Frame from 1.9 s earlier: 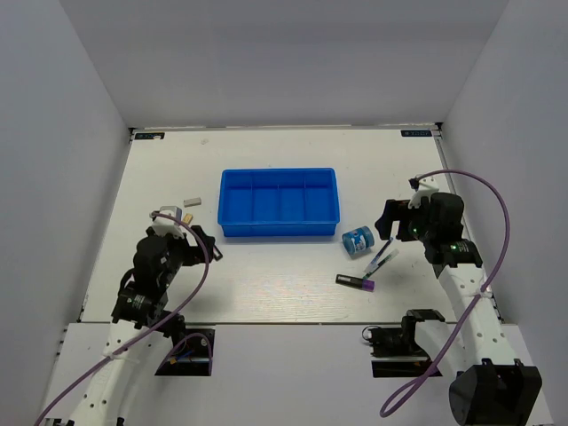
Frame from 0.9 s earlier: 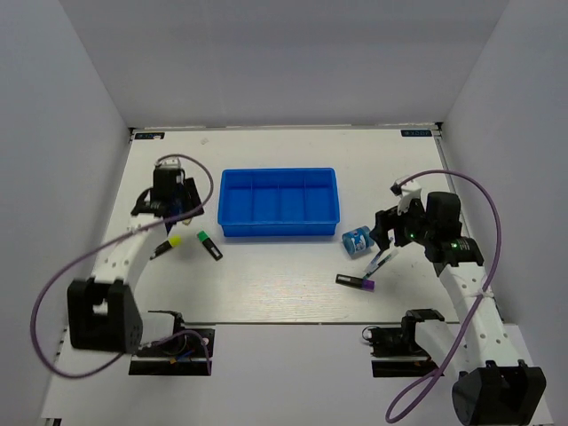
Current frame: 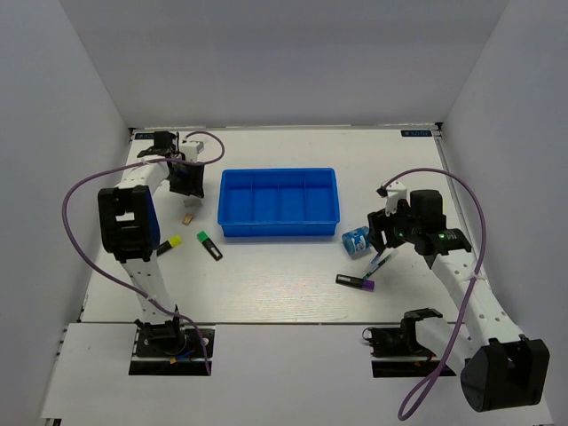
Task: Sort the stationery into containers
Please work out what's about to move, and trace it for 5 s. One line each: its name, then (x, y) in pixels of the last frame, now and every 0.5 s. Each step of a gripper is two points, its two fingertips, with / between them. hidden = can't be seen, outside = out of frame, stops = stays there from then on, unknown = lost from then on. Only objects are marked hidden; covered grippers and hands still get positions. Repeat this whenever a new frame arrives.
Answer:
grey eraser: (193, 201) (193, 201) (193, 201) (192, 204) (196, 203) (233, 188) (242, 198) stops
robot's left gripper: (191, 194)/(203, 196) (189, 196)/(203, 200) (187, 199)/(201, 204) (191, 204)/(196, 205) (193, 198)/(197, 199) (234, 185)/(237, 185) (234, 195)/(239, 195) (175, 204)/(186, 200) (181, 223)/(194, 220) (180, 221)/(194, 220) (186, 218)/(190, 218)
robot's right gripper: (367, 237)/(386, 228) (366, 239)/(385, 229) (366, 239)/(385, 229) (366, 239)/(385, 229) (376, 234)/(376, 234) (367, 238)/(385, 229) (367, 238)/(385, 229) (375, 234)/(378, 233) (375, 234)/(378, 233) (375, 235)/(379, 233) (367, 239)/(387, 230)

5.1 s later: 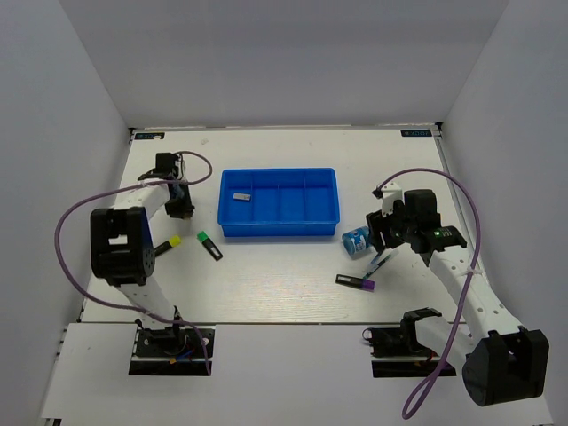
small tan eraser: (187, 215) (221, 202) (241, 201) (236, 207) stops
green-capped highlighter: (209, 245) (209, 245) (209, 245) (209, 245) (209, 245) (209, 247) (215, 223) (230, 201) (267, 188) (274, 196) (274, 200)
robot's left gripper: (186, 216)/(190, 215) (229, 183)/(233, 183) (231, 187)/(244, 186) (183, 227)/(195, 221) (197, 243)/(207, 236) (202, 244)/(209, 239) (195, 244)/(202, 240) (235, 189)/(243, 186) (268, 174)/(276, 174) (264, 177)/(264, 177) (171, 241)/(199, 231)
robot's right gripper: (369, 238)/(384, 231) (373, 236)/(380, 233) (369, 239)/(385, 230) (369, 240)/(382, 233) (368, 241)/(381, 234) (369, 240)/(381, 233) (369, 240)/(382, 233) (375, 236)/(375, 236) (376, 236)/(376, 236) (376, 236)/(376, 236) (357, 247)/(378, 233)

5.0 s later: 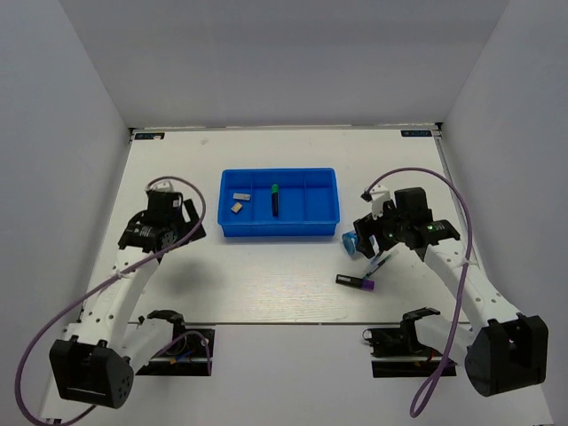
purple-capped highlighter: (355, 282) (355, 282) (355, 282) (355, 282) hidden (352, 281) (306, 221) (272, 195) (267, 201) (263, 206) (263, 206)
robot's left gripper: (171, 242)/(199, 232) (167, 249)/(181, 235) (167, 251)/(191, 235) (169, 257)/(193, 241) (169, 256)/(192, 241) (168, 258)/(192, 242) (162, 257)/(187, 241) (155, 254)/(182, 241) (153, 252)/(180, 240) (159, 240)/(172, 234) (158, 231)/(181, 231)
robot's right gripper: (357, 247)/(377, 233) (360, 250)/(370, 239) (355, 297)/(358, 276) (351, 286)/(356, 266) (352, 279)/(352, 273) (352, 289)/(353, 283) (293, 213)/(296, 208) (268, 192)/(274, 192) (266, 191)/(272, 192) (261, 192)/(271, 193) (284, 205)/(294, 197)

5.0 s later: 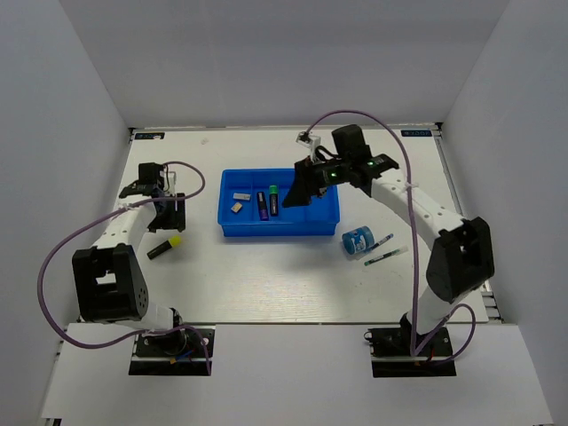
yellow-capped highlighter: (164, 247) (164, 247) (164, 247) (167, 251) (186, 215) (249, 195) (261, 203) (258, 207) stops
small blue jar: (358, 241) (358, 241) (358, 241) (358, 241) (358, 241) (358, 241) (358, 241) (358, 241) (358, 241) (361, 238) (345, 199)
robot's left gripper: (157, 230)/(180, 230) (162, 232)/(183, 239) (165, 240)/(181, 246) (168, 243)/(176, 246) (170, 213)/(178, 214) (246, 180)/(254, 180) (259, 183)/(274, 184) (258, 177)/(277, 179) (227, 215)/(247, 218) (213, 240)/(233, 243) (211, 247)/(231, 249)
robot's right gripper: (282, 204)/(291, 197) (314, 220)/(319, 209) (329, 216)/(334, 206) (336, 212)/(340, 204) (342, 213)/(342, 213) (356, 220)/(356, 220) (357, 227)/(376, 215) (357, 244)/(375, 231) (350, 244)/(369, 231) (354, 247)/(373, 238) (341, 204)/(359, 191)

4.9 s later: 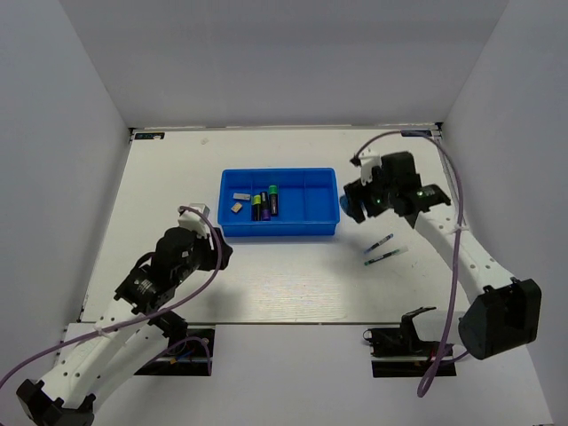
small blue jar: (354, 202) (297, 180) (294, 187) (293, 193) (293, 201) (293, 207) stops
robot's left gripper: (211, 246)/(231, 248) (210, 254)/(229, 256) (208, 257)/(228, 260) (208, 260)/(228, 263) (219, 259)/(237, 262) (268, 248)/(268, 248) (349, 249)/(349, 249) (379, 239)/(384, 244) (374, 239)/(379, 245) (371, 239)/(377, 245) (367, 244)/(368, 246)
robot's right gripper: (348, 213)/(367, 201) (295, 192)/(299, 175) (299, 198)/(295, 178) (296, 206)/(293, 187) (294, 199)/(296, 176) (333, 195)/(344, 185) (415, 219)/(415, 219) stops

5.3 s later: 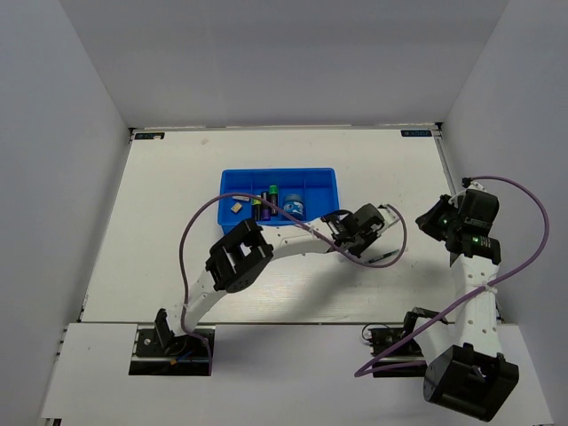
blue pen: (361, 244) (344, 202) (330, 190) (328, 201) stops
green pen: (385, 256) (385, 256) (385, 256) (385, 256) (385, 256) (385, 256) (385, 257) (383, 256) (360, 233) (327, 201) (321, 200)
robot's left gripper: (361, 244)/(362, 245) (350, 197)/(352, 197) (322, 178)/(326, 178) (319, 182)/(319, 182) (238, 201)/(268, 208) (182, 252)/(213, 256) (175, 262)/(206, 265) (171, 265)/(202, 267) (176, 272)/(206, 273) stops
robot's right gripper: (419, 219)/(419, 220) (417, 219)/(418, 219) (401, 214)/(421, 224) (379, 243)/(382, 238) (382, 268)/(380, 251) (391, 251)/(388, 240) (390, 262)/(387, 253) (386, 261)/(386, 261) (360, 226)/(360, 226) (319, 197)/(319, 197) (313, 191)/(328, 192)

